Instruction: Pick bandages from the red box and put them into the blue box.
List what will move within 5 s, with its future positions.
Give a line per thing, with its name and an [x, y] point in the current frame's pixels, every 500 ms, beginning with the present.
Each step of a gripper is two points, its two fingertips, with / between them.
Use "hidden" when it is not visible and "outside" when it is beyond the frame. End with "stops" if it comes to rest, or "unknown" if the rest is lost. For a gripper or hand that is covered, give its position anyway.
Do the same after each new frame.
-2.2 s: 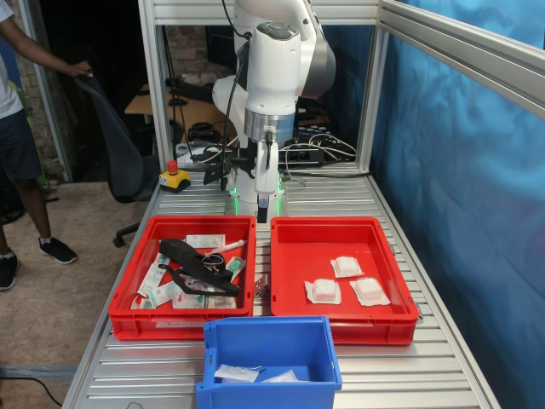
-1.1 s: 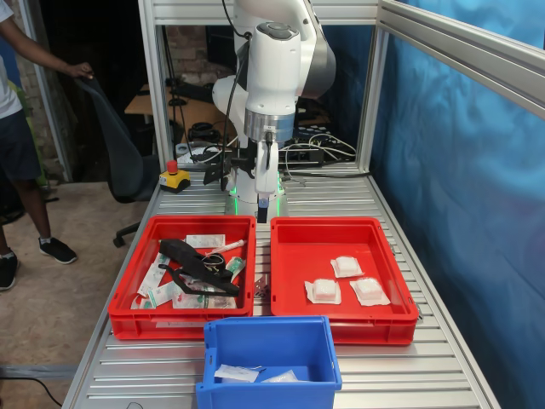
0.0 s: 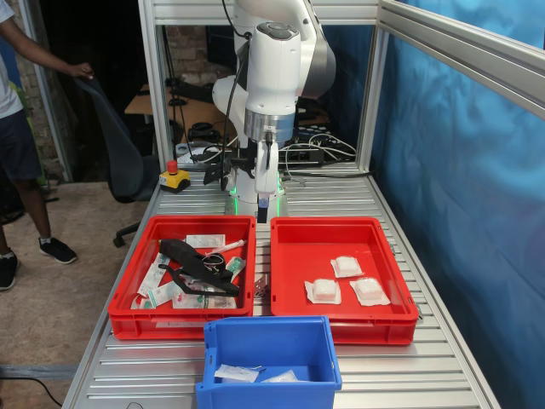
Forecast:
gripper: [261, 197]/[261, 215] [261, 197]/[261, 215] [261, 197]/[261, 215] [263, 196]/[263, 215] [290, 200]/[296, 221] [317, 211]/[328, 231] [326, 227]/[338, 248] [335, 244]/[347, 265] [341, 245]/[354, 266] [345, 247]/[359, 267] [344, 253]/[357, 273]

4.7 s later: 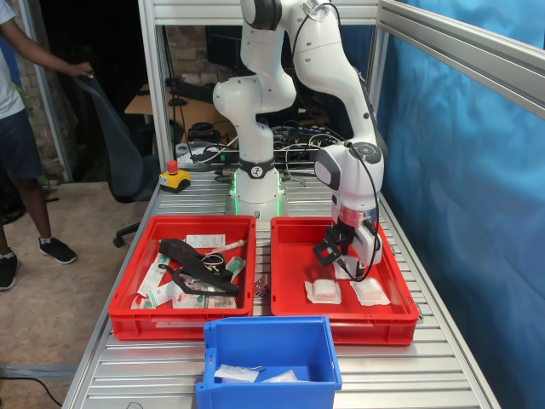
white wrapped bandage: [346, 267] [345, 268] [345, 269] [345, 270] [339, 269] [323, 253] [304, 233] [289, 260] [274, 286] [260, 309] [253, 317]
gripper: [345, 251]/[359, 271] [343, 253]/[357, 274] [345, 258]/[354, 272] [349, 263]/[352, 268] [344, 265]/[346, 268] [329, 249]/[331, 252] [308, 216]/[309, 218] [284, 213]/[284, 215] [282, 269]/[281, 272] [268, 305]/[268, 308] [263, 309]/[262, 313]

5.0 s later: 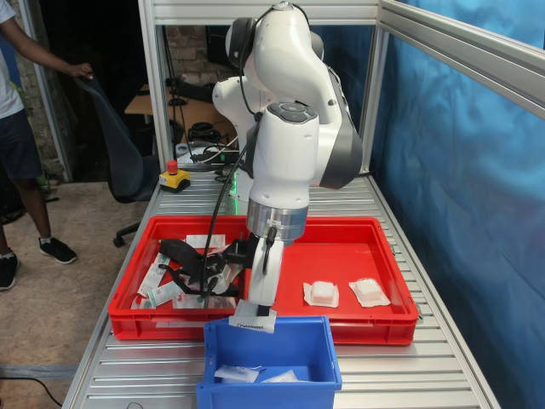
white wrapped bandage: [253, 317] [252, 316] [259, 372] [260, 377] stops
gripper: [263, 310]/[262, 313] [262, 309]/[261, 312] [262, 305]/[259, 316] [264, 299]/[259, 320] [297, 273]/[296, 295] [347, 236]/[359, 254] [329, 208]/[340, 226] [268, 192]/[265, 208] [256, 194]/[250, 212] stops

